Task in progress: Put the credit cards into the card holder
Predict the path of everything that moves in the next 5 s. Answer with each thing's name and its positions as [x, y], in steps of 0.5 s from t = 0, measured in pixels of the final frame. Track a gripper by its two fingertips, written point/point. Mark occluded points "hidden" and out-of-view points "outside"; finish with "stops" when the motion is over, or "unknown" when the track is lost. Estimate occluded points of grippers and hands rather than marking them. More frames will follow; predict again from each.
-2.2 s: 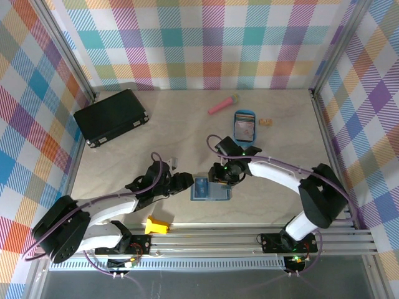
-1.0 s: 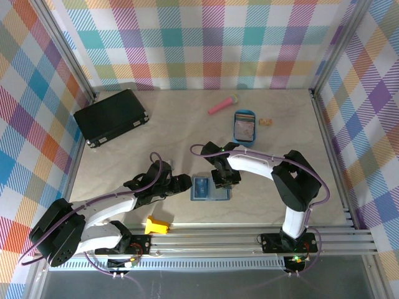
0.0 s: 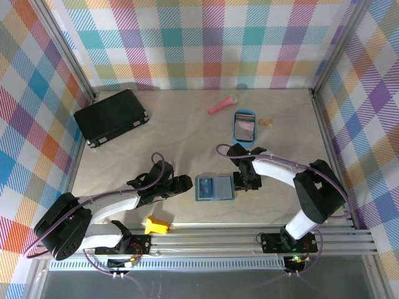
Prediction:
robot's left gripper: [179, 187]/[191, 184] [187, 184]/[194, 181] [192, 182]/[199, 180] [193, 182]/[199, 180] [193, 182]/[200, 180] [193, 182]/[200, 180] [193, 182]/[200, 180] [193, 183]/[200, 181] [192, 184]/[201, 182] [193, 184]/[203, 181] [195, 184]/[206, 180]
robot's right gripper: [241, 188]/[250, 187] [240, 189]/[248, 188] [240, 189]/[249, 188] [238, 185]/[248, 185] [230, 181]/[236, 182] [229, 184]/[236, 184] stops

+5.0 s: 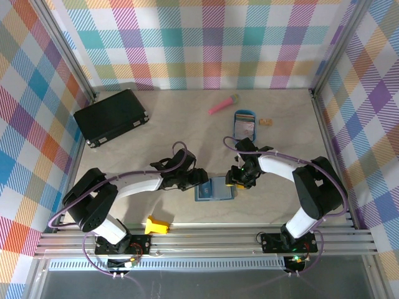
robot's left gripper: [195, 184]/[206, 180] [192, 187]/[204, 183] [192, 189]/[205, 185] [195, 188]/[207, 184] [194, 188]/[207, 185] [194, 189]/[208, 185] [197, 187]/[210, 183] [207, 180]/[219, 175] [215, 184]/[227, 180] [220, 183]/[231, 179] [219, 186]/[230, 181]
robot's right gripper: [229, 185]/[237, 187] [229, 185]/[237, 187] [229, 185]/[237, 187] [229, 185]/[237, 187] [229, 185]/[237, 187] [229, 185]/[237, 187] [229, 185]/[237, 187] [228, 185]/[236, 187] [227, 184]/[234, 187] [234, 180]/[242, 185] [239, 179]/[247, 182]

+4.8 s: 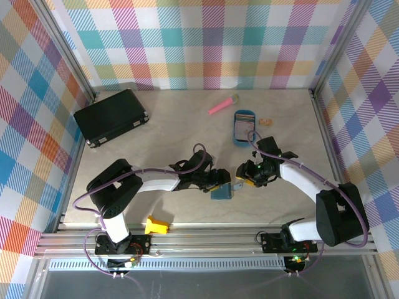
robot's left gripper: [219, 186]/[230, 181] [219, 186]/[230, 181] [215, 185]/[223, 183] [214, 187]/[214, 187] stops
robot's right gripper: [238, 178]/[246, 181] [240, 181]/[247, 183] [240, 181]/[247, 182] [240, 181]/[246, 183] [240, 182]/[245, 183] [238, 184]/[242, 185] [237, 184]/[239, 185] [237, 185]/[237, 185] [234, 182]/[234, 182] [231, 181]/[231, 181] [225, 183]/[225, 183]

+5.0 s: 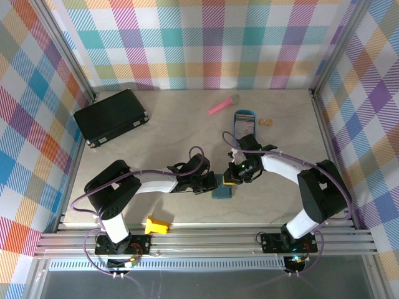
robot's left gripper: [216, 186]/[216, 186] [216, 186]/[216, 186] [216, 186]/[216, 186] [216, 186]/[216, 186] [216, 186]/[216, 186] [216, 186]/[216, 186] [216, 186]/[217, 186] [212, 180]/[216, 179] [176, 155]/[195, 157] [124, 150]/[148, 146] [115, 154]/[138, 150]
robot's right gripper: [225, 183]/[225, 183] [224, 186]/[224, 186] [223, 185]/[223, 185] [222, 186]/[222, 186] [222, 186]/[222, 186] [222, 186]/[222, 186] [224, 165]/[230, 166] [240, 156]/[254, 157] [249, 153]/[270, 151] [265, 146]/[287, 146] [263, 147]/[285, 146]

